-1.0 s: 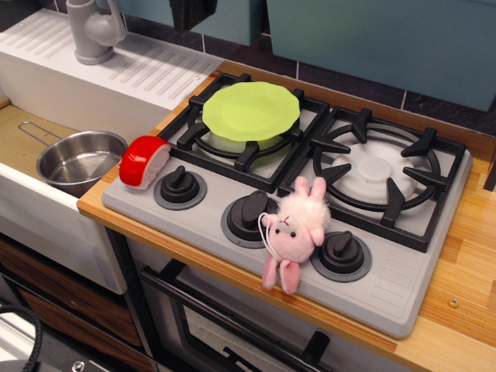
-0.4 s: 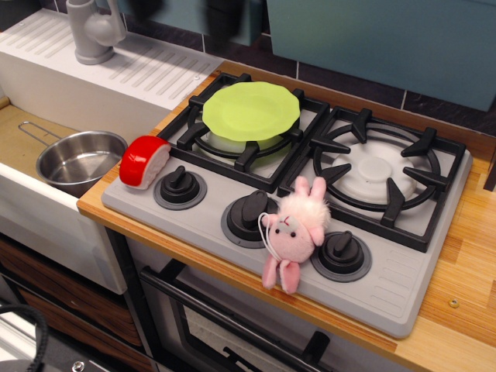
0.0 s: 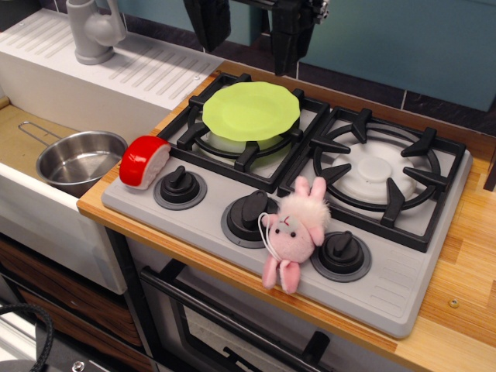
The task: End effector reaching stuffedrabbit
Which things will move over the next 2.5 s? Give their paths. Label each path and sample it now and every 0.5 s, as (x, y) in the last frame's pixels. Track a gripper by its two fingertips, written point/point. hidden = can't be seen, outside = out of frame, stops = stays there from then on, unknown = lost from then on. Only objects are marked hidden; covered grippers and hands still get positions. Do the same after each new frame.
black robot gripper: (209, 53)/(282, 75) (232, 95)/(296, 122) (238, 124)/(299, 154) (241, 150)/(300, 180) (247, 232)/(310, 262) (255, 251)/(319, 281)

